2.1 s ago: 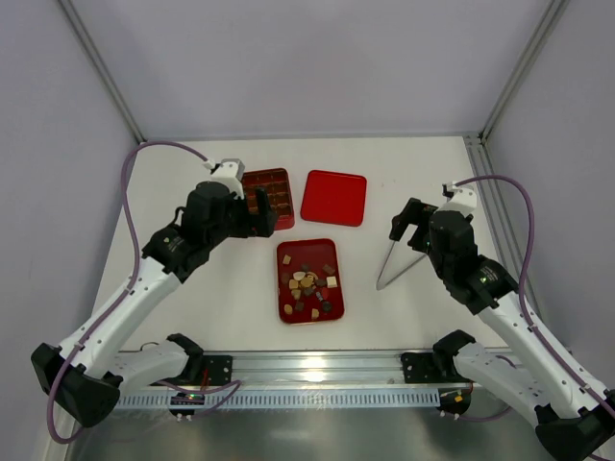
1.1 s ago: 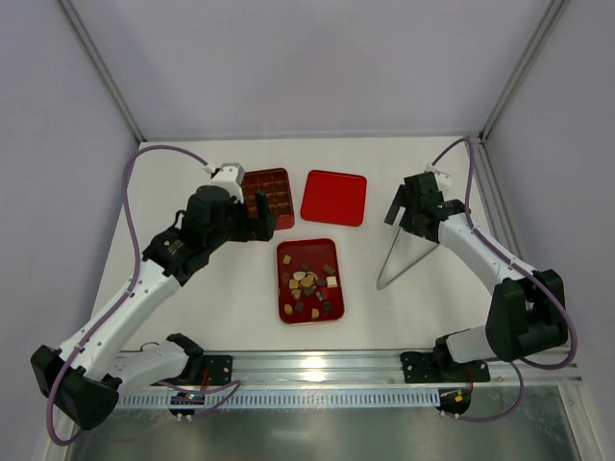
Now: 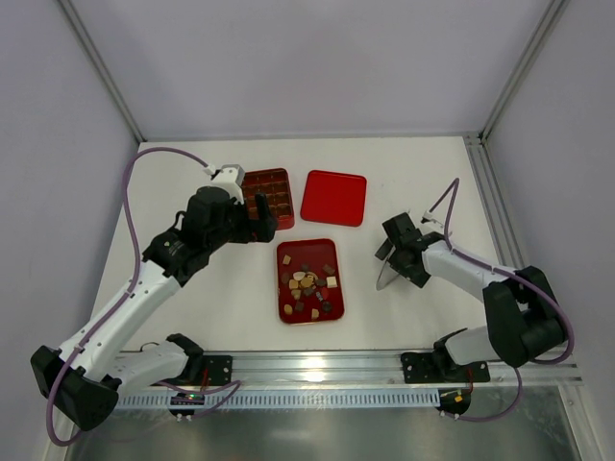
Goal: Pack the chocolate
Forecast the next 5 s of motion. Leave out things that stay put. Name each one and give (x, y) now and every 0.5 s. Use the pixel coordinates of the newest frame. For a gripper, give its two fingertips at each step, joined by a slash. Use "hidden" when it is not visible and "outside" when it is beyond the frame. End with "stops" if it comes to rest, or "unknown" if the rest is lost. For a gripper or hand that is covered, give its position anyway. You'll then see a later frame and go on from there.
metal tongs: (403, 255) (394, 246) (397, 233) (397, 233) (397, 233) (396, 232) (398, 227) (401, 218) (395, 221) (369, 224) (337, 250)
robot's left gripper: (244, 220)/(277, 222) (244, 220)/(277, 222) (245, 221)/(278, 223) (246, 222)/(278, 224) (246, 223)/(278, 224) (246, 223)/(279, 224) (247, 224)/(279, 225) (247, 224)/(279, 225) (246, 224)/(279, 224) (242, 223)/(275, 224) (226, 217)/(260, 215)
robot's right gripper: (386, 259)/(412, 278) (383, 252)/(402, 262) (383, 233)/(409, 238) (384, 238)/(409, 246) (384, 235)/(408, 243) (384, 235)/(407, 241) (390, 237)/(403, 240) (395, 225)/(408, 228) (392, 226)/(405, 229) (364, 226)/(377, 227) (334, 258)/(347, 256)

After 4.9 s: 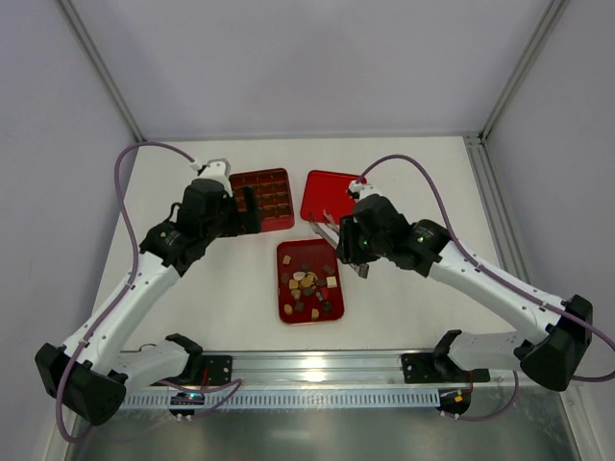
metal tongs: (339, 245) (323, 274) (313, 275) (309, 275) (306, 274) (304, 273) (303, 273) (304, 274) (305, 272) (305, 259) (299, 225)
caramel-coloured chocolate: (286, 259) (286, 259) (286, 259) (285, 258) (283, 257) (282, 256) (282, 255) (284, 255) (286, 253) (285, 239) (275, 202)
robot's left gripper: (227, 217)/(261, 215) (224, 217)/(258, 214) (223, 218)/(257, 215) (223, 219)/(257, 216) (223, 220)/(257, 217) (223, 220)/(257, 217) (224, 220)/(258, 217) (225, 221)/(258, 218) (225, 221)/(258, 218) (224, 219)/(258, 216) (219, 200)/(254, 196)
robot's right gripper: (337, 253)/(350, 251) (322, 281)/(333, 277) (311, 283)/(322, 279) (307, 283)/(316, 280) (305, 284)/(316, 280) (303, 283)/(315, 278) (299, 279)/(312, 275) (300, 278)/(311, 275) (302, 278)/(310, 276) (307, 273)/(314, 271) (302, 242)/(309, 240)

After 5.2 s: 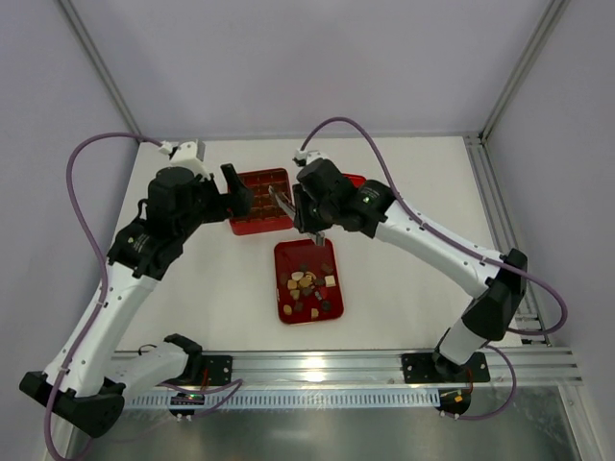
metal tongs: (297, 215) (273, 187) (261, 185) (257, 194) (257, 195) (257, 192) (269, 192) (306, 226) (327, 273) (328, 287) (327, 286)
caramel-coloured chocolate: (272, 190) (253, 165) (239, 163) (236, 175) (238, 180) (239, 185) (239, 185) (239, 185) hidden hidden hidden
robot's left gripper: (217, 196)/(252, 192) (210, 196)/(245, 191) (208, 198)/(244, 193) (207, 199)/(243, 195) (208, 200)/(243, 196) (208, 201)/(244, 196) (208, 201)/(244, 196) (216, 205)/(250, 201) (221, 208)/(255, 203) stops
robot's right gripper: (297, 224)/(304, 222) (272, 194)/(279, 193) (260, 194)/(267, 192) (256, 203)/(262, 201) (255, 203)/(262, 202) (253, 200)/(262, 198) (264, 198)/(273, 196) (314, 238)/(324, 235) (326, 287)/(335, 282) (329, 297)/(337, 291) (329, 297)/(337, 290)

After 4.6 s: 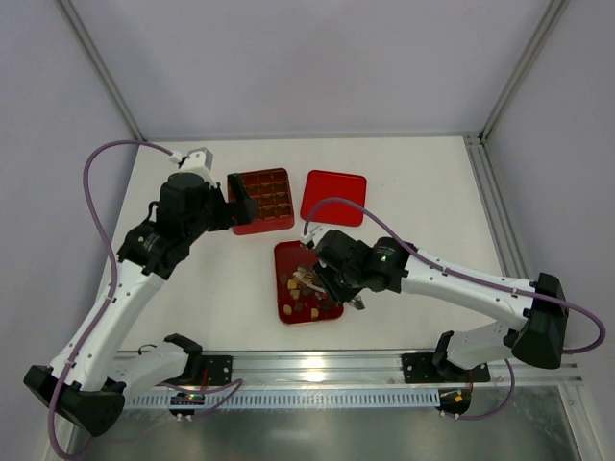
metal tongs: (328, 287) (327, 285) (325, 283) (323, 282) (322, 281) (322, 278) (321, 268) (311, 243) (287, 201) (272, 187) (269, 191)
cream oval chocolate: (298, 275) (298, 271) (296, 268) (294, 265) (294, 264) (295, 261) (294, 253) (283, 224) (263, 181) (253, 169) (251, 174)
robot's left gripper: (221, 208)/(255, 203) (222, 209)/(256, 204) (222, 209)/(256, 204) (221, 209)/(255, 204) (221, 209)/(255, 204) (220, 209)/(254, 204) (220, 209)/(254, 204) (219, 208)/(253, 203) (217, 208)/(251, 203) (214, 217)/(248, 212) (211, 218)/(244, 213)
robot's right gripper: (329, 298)/(337, 291) (328, 296)/(336, 289) (327, 291)/(335, 284) (325, 291)/(333, 283) (323, 291)/(331, 284) (325, 288)/(331, 283) (324, 278)/(330, 274) (317, 255)/(324, 251) (285, 199)/(292, 197) (271, 195)/(277, 193) (269, 196)/(275, 194)

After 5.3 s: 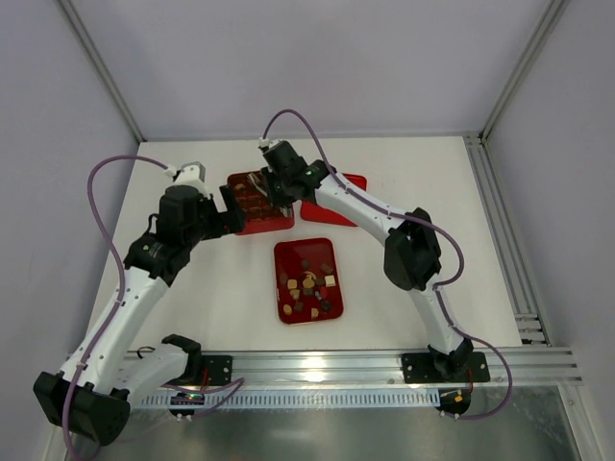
metal tongs: (269, 194) (268, 191) (274, 183) (301, 198) (326, 256) (326, 272) (326, 274) (327, 277) (327, 281) stops
robot's right gripper: (269, 201)/(275, 199) (266, 200)/(275, 197) (269, 194)/(279, 191) (308, 208)/(319, 205) (326, 267)/(336, 263) (323, 279)/(334, 275) (324, 281)/(334, 276) (326, 285)/(336, 280) stops

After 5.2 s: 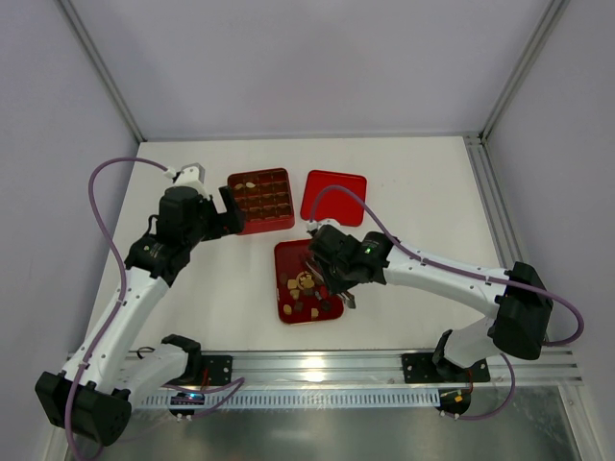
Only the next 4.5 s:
metal tongs: (330, 283) (329, 279) (327, 274) (316, 251) (297, 204) (298, 190) (316, 184) (347, 184) (362, 187) (363, 189)
dark chocolate: (307, 262) (307, 260) (306, 255) (292, 231) (277, 183) stops
robot's right gripper: (328, 289)/(336, 285) (328, 285)/(335, 282) (326, 280)/(333, 277) (319, 262)/(326, 259) (297, 209)/(303, 208) (292, 200)/(298, 199) (315, 190)/(321, 189) (347, 192)/(356, 192) (358, 195)/(369, 196) (359, 195)/(371, 196)

